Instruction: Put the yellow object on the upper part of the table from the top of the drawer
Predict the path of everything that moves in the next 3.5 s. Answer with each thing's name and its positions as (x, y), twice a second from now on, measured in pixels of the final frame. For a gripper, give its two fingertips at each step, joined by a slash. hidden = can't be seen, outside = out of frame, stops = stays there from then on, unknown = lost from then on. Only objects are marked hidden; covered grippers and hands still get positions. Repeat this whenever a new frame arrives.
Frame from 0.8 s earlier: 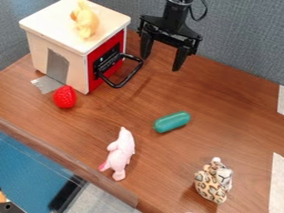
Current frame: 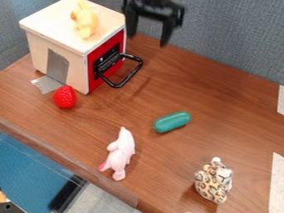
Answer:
yellow plush toy: (85, 20) (85, 20) (85, 20) (102, 24) (130, 29) (159, 34) (175, 53) (185, 70)
black robot gripper: (130, 37)/(162, 46) (107, 25)/(139, 34) (83, 14)/(116, 21) (93, 13)/(122, 20) (125, 19)/(148, 26) (156, 25)/(173, 32) (171, 45)/(187, 52) (180, 64)/(196, 70)

